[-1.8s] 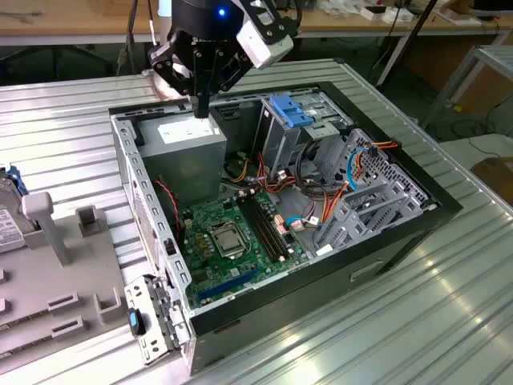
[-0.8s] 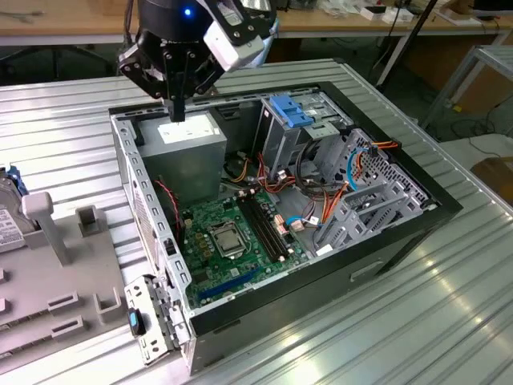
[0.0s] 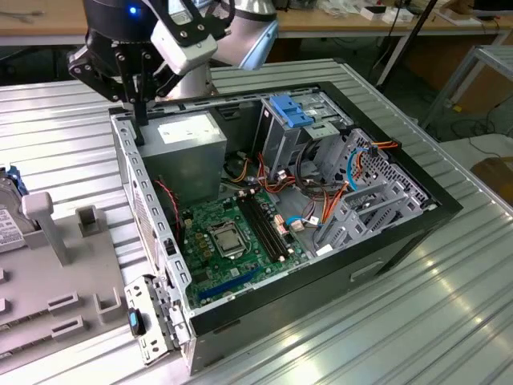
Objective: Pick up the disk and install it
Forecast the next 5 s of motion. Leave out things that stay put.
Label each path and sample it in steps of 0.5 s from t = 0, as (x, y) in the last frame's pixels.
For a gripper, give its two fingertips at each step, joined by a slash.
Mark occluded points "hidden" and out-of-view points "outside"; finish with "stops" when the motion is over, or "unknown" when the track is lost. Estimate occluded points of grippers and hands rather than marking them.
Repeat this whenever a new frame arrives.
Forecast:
gripper: (141, 124)/(141, 124) (121, 127)/(120, 127) (99, 130)/(98, 130) (70, 133)/(69, 133) (35, 138)/(35, 138) outside outside outside outside outside outside

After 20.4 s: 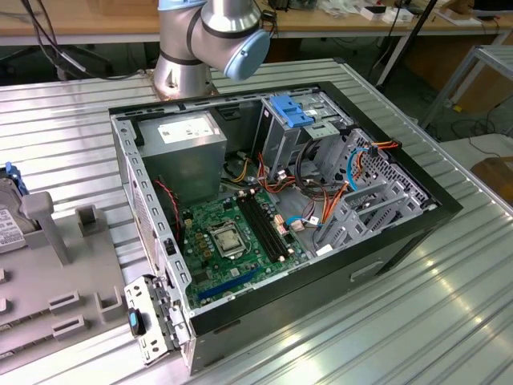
hard disk in blue caddy: (11, 211) (11, 211) (11, 211) (11, 211) (11, 211) (11, 209) (11, 205) (10, 201) (9, 197) (8, 192) (7, 187)

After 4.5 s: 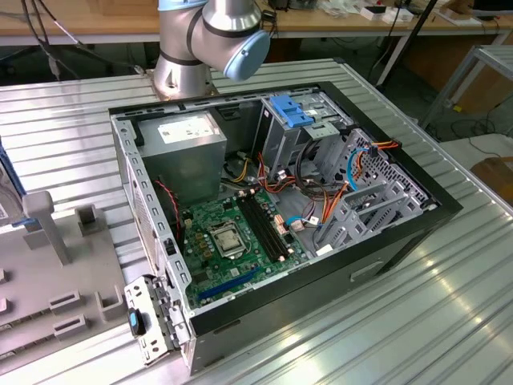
hard disk in blue caddy: (8, 192) (7, 187) (6, 184) (6, 184) (5, 178) (3, 169) hidden hidden hidden hidden hidden

